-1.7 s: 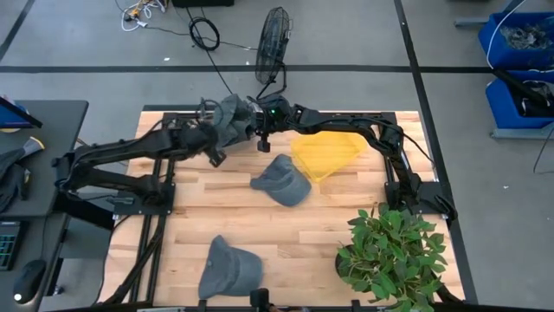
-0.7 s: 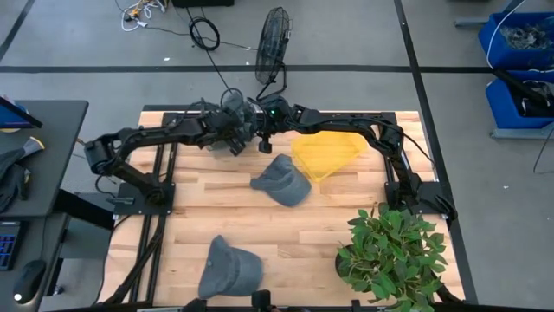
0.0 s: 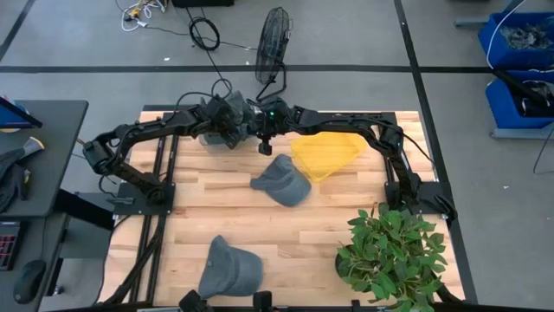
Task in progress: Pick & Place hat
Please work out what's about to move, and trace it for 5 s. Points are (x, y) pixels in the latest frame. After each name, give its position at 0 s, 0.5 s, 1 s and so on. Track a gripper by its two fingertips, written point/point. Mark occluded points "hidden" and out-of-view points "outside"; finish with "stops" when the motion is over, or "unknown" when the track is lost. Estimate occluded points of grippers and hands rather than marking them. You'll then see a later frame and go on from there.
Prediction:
grey baseball cap: (283, 181) (283, 181) (283, 181) (283, 181) (283, 181) (283, 181) (284, 182) (286, 184) (286, 183) (289, 179) (301, 135)
robot's left gripper: (230, 131)/(230, 131) (232, 135)/(232, 135) (231, 134)/(231, 134) (228, 137)/(229, 137) (227, 133)/(227, 133) (230, 139)/(230, 140) (226, 135)/(228, 140) (225, 135)/(228, 140) (225, 136)/(227, 140) (219, 132)/(222, 136) (217, 133)/(221, 138)
robot's right gripper: (249, 134)/(249, 134) (249, 134)/(249, 134) (250, 134)/(250, 134) (251, 136)/(251, 136) (255, 136)/(255, 136) (273, 163)/(272, 163) (270, 178)/(268, 170) (281, 180)/(279, 170) (281, 188)/(278, 179) (284, 182)/(284, 181) (289, 144)/(289, 143)

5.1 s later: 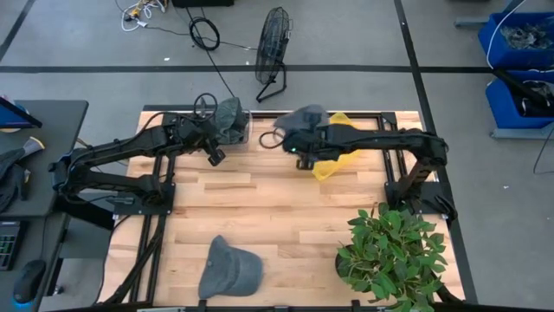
grey baseball cap: (304, 127) (328, 130) (324, 144) stops
grey baseball cap: (229, 270) (229, 270) (229, 270) (229, 270) (229, 270) (229, 270) (230, 270) (230, 270) (231, 270) (235, 264) (244, 247)
robot's left gripper: (217, 134)/(220, 138) (217, 134)/(220, 138) (215, 140)/(218, 144) (216, 144)/(219, 149) (237, 182)/(237, 187) (233, 206)/(232, 211) (232, 237)/(230, 242) (227, 241)/(225, 252) (226, 242)/(224, 252) (238, 236)/(238, 237) (263, 204)/(263, 204)
robot's right gripper: (300, 136)/(300, 136) (322, 126)/(323, 125) (314, 138)/(314, 137) (315, 141)/(319, 138) (303, 157)/(305, 151) (270, 171)/(269, 165) (287, 178)/(286, 172) (288, 192)/(284, 183) (281, 201)/(275, 191) (273, 215)/(266, 206) (267, 224)/(259, 218)

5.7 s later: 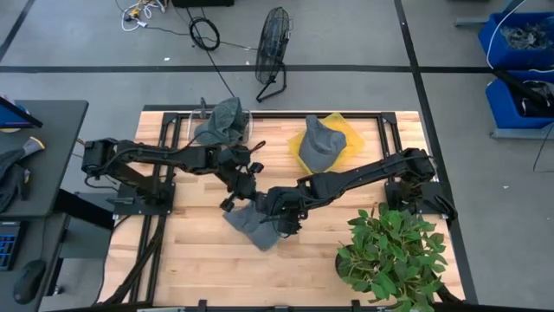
grey baseball cap: (256, 224) (253, 225) (254, 221) (252, 211) (250, 200) (259, 197) (275, 177) (307, 148) (324, 137) (329, 141) (329, 143)
robot's left gripper: (261, 203)/(261, 203) (256, 205)/(256, 205) (257, 205)/(257, 206) (256, 188)/(256, 189) (258, 180)/(258, 181) (261, 176)/(260, 176) (269, 165)/(267, 172) (273, 135)/(273, 144) (273, 142)/(272, 151) (272, 146)/(271, 155) (270, 149)/(270, 157)
robot's right gripper: (272, 214)/(263, 212) (279, 208)/(271, 205) (276, 209)/(268, 205) (276, 213)/(268, 209) (263, 209)/(256, 205) (258, 203)/(258, 203) (267, 186)/(267, 186) (303, 140)/(304, 140) (320, 127)/(320, 127) (327, 133)/(327, 132) (327, 138)/(328, 137)

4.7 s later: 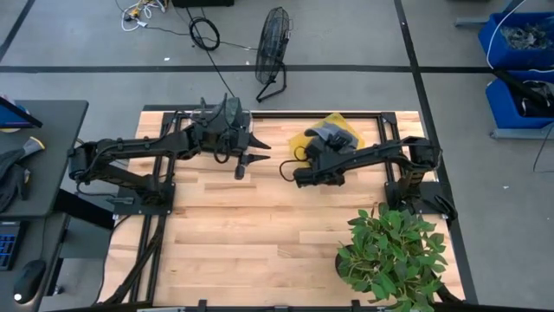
robot's left gripper: (271, 148)/(270, 157) (270, 149)/(270, 157) (270, 150)/(269, 158) (268, 153)/(267, 161) (267, 154)/(266, 162) (267, 154)/(266, 162) (250, 148)/(249, 156) (225, 149)/(224, 158) (225, 146)/(225, 155) (225, 146)/(225, 155) (217, 147)/(217, 156)
robot's right gripper: (330, 136)/(331, 135) (324, 139)/(325, 137) (319, 138)/(320, 137) (319, 139)/(321, 137) (314, 161)/(318, 152) (313, 159)/(317, 151) (340, 143)/(346, 135) (336, 150)/(341, 145) (324, 153)/(325, 152) (326, 155)/(326, 155) (327, 144)/(327, 144)

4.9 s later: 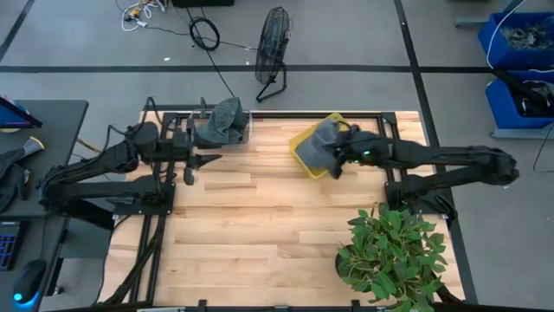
robot's left gripper: (223, 146)/(223, 155) (204, 155)/(203, 164) (212, 165)/(212, 173) (215, 169)/(215, 177) stops
robot's right gripper: (322, 147)/(322, 147) (340, 164)/(340, 164) (344, 173)/(344, 173) (344, 165)/(344, 165) stops

